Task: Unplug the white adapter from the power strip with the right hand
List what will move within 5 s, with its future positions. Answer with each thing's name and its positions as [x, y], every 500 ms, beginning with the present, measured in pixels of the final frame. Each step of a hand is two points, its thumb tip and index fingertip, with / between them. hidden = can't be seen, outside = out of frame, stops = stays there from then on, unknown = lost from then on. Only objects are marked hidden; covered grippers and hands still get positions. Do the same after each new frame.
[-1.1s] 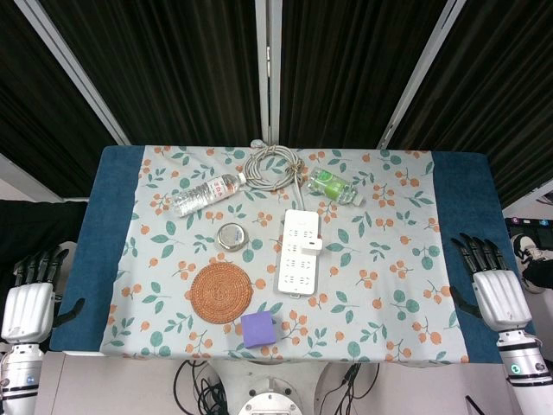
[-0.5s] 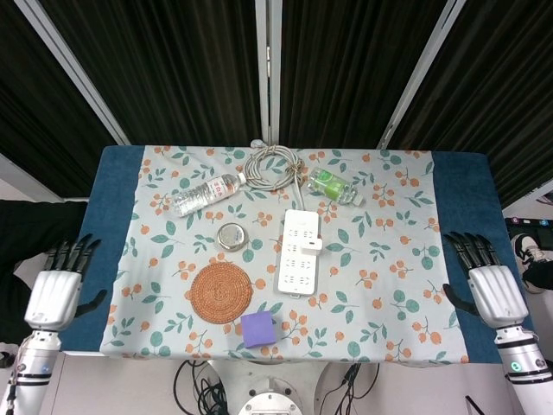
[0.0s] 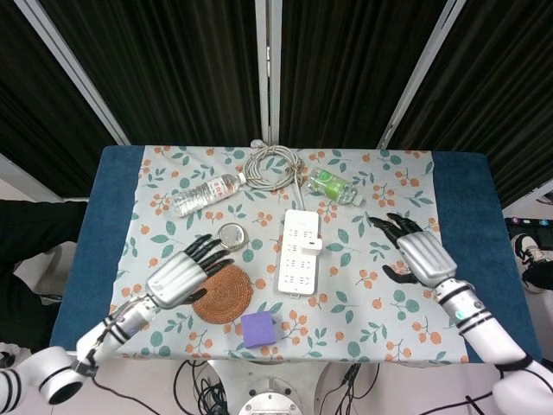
white adapter: [312, 246] [312, 246] [312, 246] [312, 246] hidden hidden [315, 246] [324, 234] [354, 246] [357, 266] [357, 266]
left robot hand: [206, 291]/[233, 260] [253, 302]/[283, 280] [268, 306]/[298, 285] [274, 307]/[304, 285] [276, 305]/[306, 283] [276, 302]/[306, 280] [276, 299]/[305, 278] [273, 303]/[303, 281] [236, 273]/[257, 241] [148, 248]/[145, 209] [83, 252]/[59, 214]
right robot hand: [385, 266]/[369, 218] [330, 259]/[307, 220] [317, 259]/[293, 225] [312, 257]/[293, 234] [309, 256]/[300, 247] [309, 255]/[303, 247] [310, 253]/[305, 246] [320, 241]/[314, 232] [350, 240]/[342, 219] [378, 242]/[369, 201] [415, 238]/[410, 192]

